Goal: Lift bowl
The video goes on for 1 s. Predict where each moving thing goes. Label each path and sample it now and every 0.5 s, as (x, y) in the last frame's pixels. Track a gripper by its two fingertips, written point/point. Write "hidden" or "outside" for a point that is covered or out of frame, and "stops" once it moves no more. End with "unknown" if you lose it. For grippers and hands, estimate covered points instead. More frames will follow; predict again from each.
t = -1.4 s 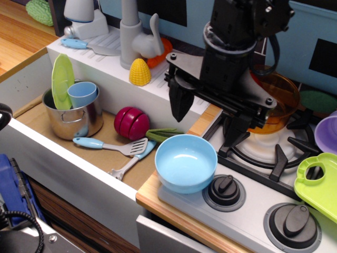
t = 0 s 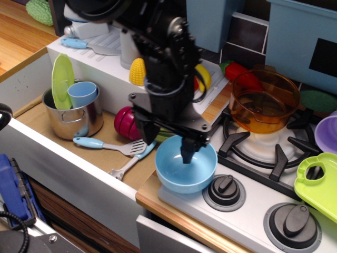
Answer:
black gripper: (148, 144)/(186, 162) (151, 154)/(173, 164) (157, 157)/(167, 162)

